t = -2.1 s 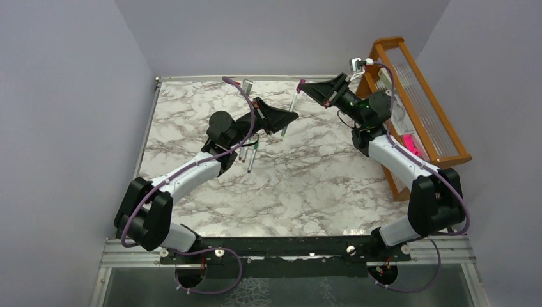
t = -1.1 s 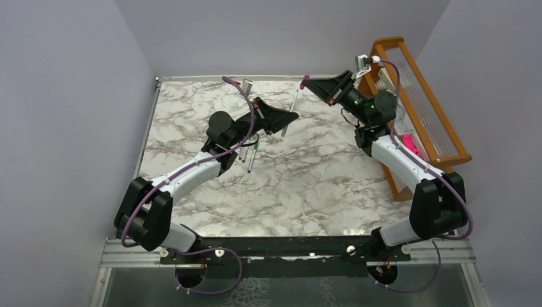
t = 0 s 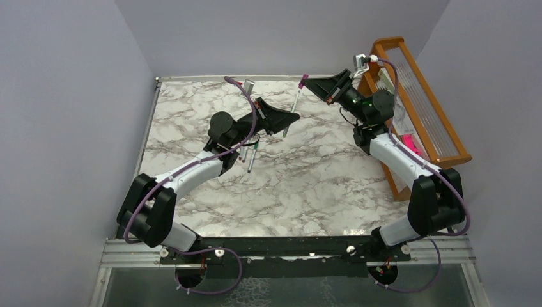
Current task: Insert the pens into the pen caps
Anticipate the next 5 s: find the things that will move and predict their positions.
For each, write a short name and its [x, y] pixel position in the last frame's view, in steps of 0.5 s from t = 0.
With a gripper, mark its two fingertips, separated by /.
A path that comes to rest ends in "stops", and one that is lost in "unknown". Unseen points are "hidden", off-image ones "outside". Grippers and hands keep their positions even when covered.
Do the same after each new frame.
white pen: [292, 113] [292, 113] [292, 113] [294, 113] [296, 113] [298, 114] [300, 114] [302, 113] [312, 113] [321, 116] [303, 109]
magenta pen cap: [303, 81] [303, 81] [302, 82] [302, 85] [305, 88] [307, 92] [309, 95] [311, 93] [317, 93] [312, 97] [290, 92]
robot's left gripper: [299, 114]/[300, 115] [299, 115]/[300, 115] [299, 114]/[300, 115] [300, 115]/[301, 115] [305, 111]/[305, 111] [307, 113]/[308, 113] [307, 113]/[307, 114] [309, 111]/[309, 112] [318, 111]/[318, 111] [325, 111]/[325, 111] [308, 105]/[308, 105]
robot's right gripper: [304, 80]/[304, 80] [304, 81]/[304, 81] [303, 81]/[303, 81] [302, 85]/[302, 85] [308, 83]/[308, 83] [310, 85]/[311, 85] [308, 95]/[308, 95] [309, 95]/[309, 95] [315, 97]/[316, 96] [312, 102]/[313, 102] [309, 105]/[311, 105]

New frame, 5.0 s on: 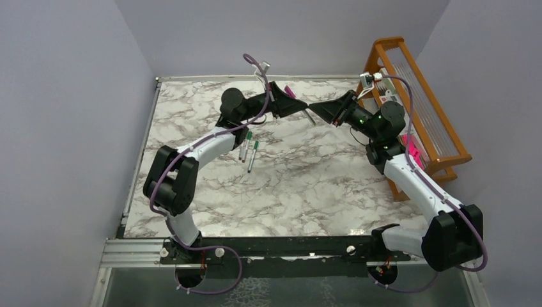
white pen: [302, 109] [284, 126] [257, 140] [252, 151] [253, 151] [257, 150] [258, 152] [259, 154] [259, 154] [259, 154] [255, 153]
magenta pen cap: [290, 92] [276, 110] hidden hidden hidden hidden hidden [263, 142] [263, 142] hidden hidden
robot's left gripper: [307, 104]/[308, 105] [287, 125]/[288, 125] [260, 144]/[262, 144] [253, 156]/[255, 156] [253, 156]/[255, 157] [258, 150]/[260, 150] [257, 152]/[261, 153] [261, 143]/[263, 144] [278, 151]/[278, 151] [268, 155]/[268, 155] [260, 151]/[260, 151]
robot's right gripper: [310, 105]/[312, 105] [319, 105]/[323, 106] [317, 110]/[321, 111] [317, 113]/[320, 114] [317, 115]/[320, 116] [317, 116]/[320, 117] [318, 117]/[321, 118] [318, 119]/[321, 120] stops

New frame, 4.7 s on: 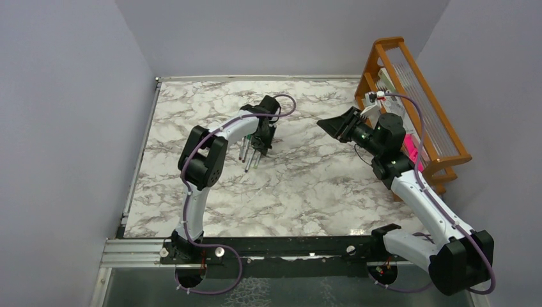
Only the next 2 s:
robot's left gripper: [265, 154]/[265, 154] [256, 149]/[256, 149] [256, 148]/[256, 148] [269, 116]/[282, 117] [273, 112]/[288, 114]
robot's right gripper: [319, 121]/[322, 122] [319, 122]/[322, 123] [319, 122]/[322, 123] [316, 121]/[326, 125] [324, 122]/[338, 126]

